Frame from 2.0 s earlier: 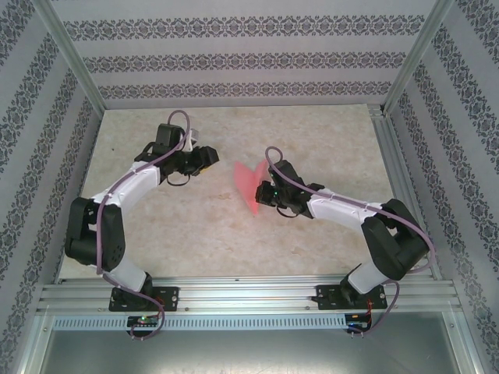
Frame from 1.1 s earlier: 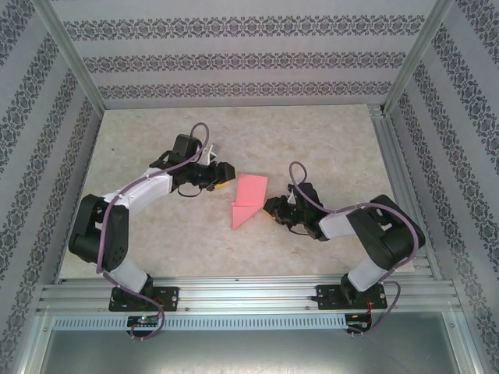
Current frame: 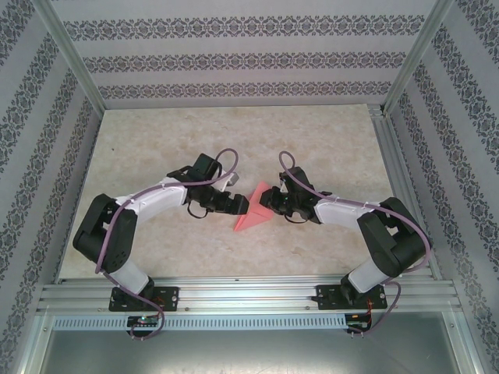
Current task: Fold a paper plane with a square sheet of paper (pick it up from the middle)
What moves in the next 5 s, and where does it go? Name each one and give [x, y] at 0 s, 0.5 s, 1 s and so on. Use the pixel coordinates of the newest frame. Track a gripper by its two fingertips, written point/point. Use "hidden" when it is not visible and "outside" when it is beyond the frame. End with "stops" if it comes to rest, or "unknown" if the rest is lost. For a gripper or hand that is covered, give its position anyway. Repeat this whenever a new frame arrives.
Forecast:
pink paper sheet: [257, 206] [259, 205] [261, 201] [270, 192] [268, 197] stops
robot's left gripper: [229, 210]/[247, 211] [235, 217]/[253, 225] [248, 218]/[251, 220] [263, 212]/[265, 211] [259, 219]/[261, 217] [255, 217]/[259, 214] [244, 213]/[251, 210] [256, 211]/[261, 211] [258, 222]/[262, 222] [253, 223]/[255, 223] [253, 221]/[255, 221]
robot's right gripper: [260, 202]/[264, 204] [270, 195]/[275, 197] [276, 199]/[281, 202] [283, 195]/[288, 197] [267, 199]/[268, 199] [254, 191]/[255, 191] [253, 193]/[254, 194] [251, 195]/[252, 195] [251, 195]/[252, 195] [250, 193]/[253, 194] [266, 192]/[276, 197]

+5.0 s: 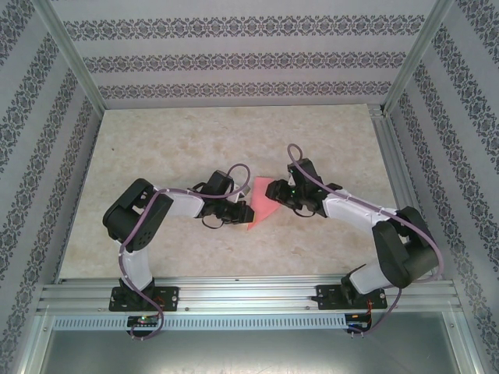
pink paper sheet: [265, 198] [265, 198] [260, 199] [254, 199] stops
robot's left gripper: [253, 221]/[255, 221] [253, 221]/[255, 220] [253, 220]/[256, 219] [244, 194]/[249, 191] [248, 192]/[252, 189] [247, 195]/[251, 193] [247, 195]/[251, 193] [246, 193]/[255, 185] [246, 194]/[256, 180] [249, 196]/[259, 182] [246, 191]/[252, 180]
robot's right gripper: [267, 193]/[276, 198] [269, 205]/[277, 210] [264, 203]/[265, 203] [259, 201]/[259, 201] [258, 202]/[259, 202] [254, 202]/[261, 203] [257, 211]/[257, 211] [259, 210]/[259, 210] [258, 207]/[258, 207] [262, 207]/[262, 207] [261, 209]/[261, 209]

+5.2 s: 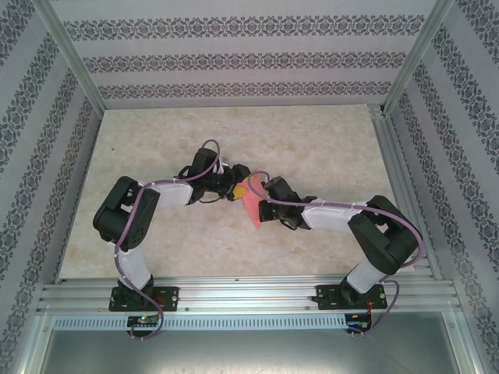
pink paper sheet: [253, 199] [249, 200] [247, 199] [245, 199] [244, 199] [241, 200] stops
robot's left gripper: [246, 190]/[253, 177] [250, 188]/[257, 174] [252, 189]/[259, 179] [251, 191]/[255, 186] [248, 192]/[249, 191] [244, 191]/[244, 191] [237, 190]/[238, 189] [238, 191]/[239, 190] [238, 191]/[239, 190] [235, 194]/[244, 185] [236, 195]/[245, 184]
robot's right gripper: [261, 209]/[261, 209] [257, 210]/[257, 210] [254, 209]/[254, 209] [256, 209]/[256, 209] [254, 211]/[258, 209] [261, 205]/[264, 205] [251, 208]/[254, 210] [241, 215]/[248, 216] [241, 214]/[244, 214] [246, 215]/[246, 215] [246, 214]/[247, 214]

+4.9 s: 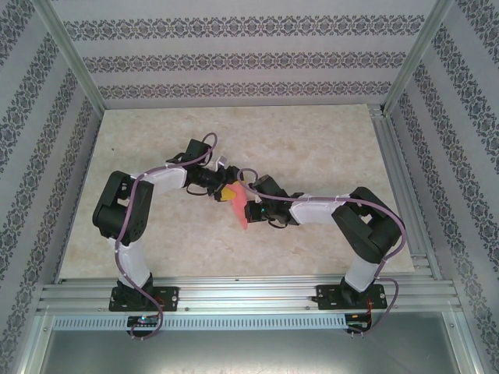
robot's left gripper: [236, 195]/[246, 183] [239, 194]/[245, 186] [241, 199]/[246, 193] [245, 199]/[247, 197] [237, 196]/[238, 195] [236, 199]/[237, 198] [237, 196]/[237, 195] [237, 196]/[238, 196] [238, 194]/[239, 193] [238, 194]/[238, 193] [237, 198]/[237, 197]
robot's right gripper: [247, 213]/[247, 213] [246, 214]/[246, 214] [246, 214]/[246, 214] [246, 213]/[247, 213] [244, 209]/[249, 209] [237, 215]/[243, 216] [229, 212]/[234, 213] [236, 216]/[236, 216] [239, 216]/[244, 215] [245, 216]/[245, 216] [247, 218]/[249, 217]

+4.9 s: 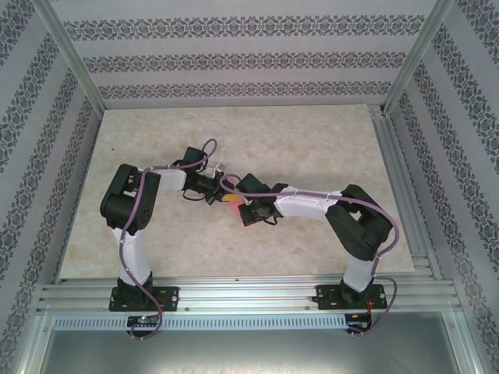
robot's left gripper: [237, 196]/[238, 195] [231, 197]/[231, 196] [230, 197]/[230, 197] [230, 197]/[230, 197] [232, 199]/[233, 198] [231, 201]/[232, 200] [227, 203]/[228, 203] [228, 200]/[228, 200] stops
robot's right gripper: [247, 216]/[248, 216] [243, 217]/[249, 215] [242, 221]/[246, 219] [239, 221]/[241, 220] [247, 221]/[247, 221] [244, 223]/[249, 221] [240, 215]/[242, 215] [237, 212]/[238, 212] [237, 210]/[238, 210] [240, 213]/[240, 214] [241, 214]/[241, 214]

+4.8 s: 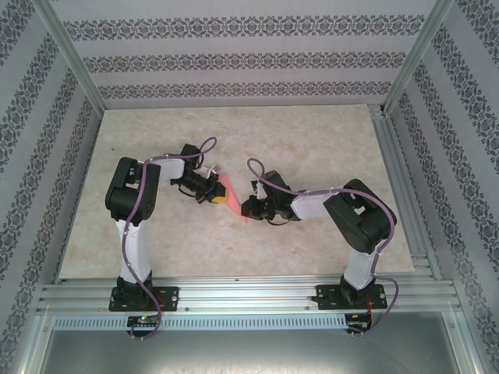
robot's right gripper: [241, 214]/[241, 214] [241, 215]/[241, 215] [241, 217]/[241, 217] [243, 219]/[243, 219] [242, 220]/[242, 220] [240, 219]/[240, 219] [233, 198]/[233, 198] [237, 203]/[238, 203] [235, 195]/[236, 195] [233, 192]/[234, 192] [231, 185]/[231, 186]

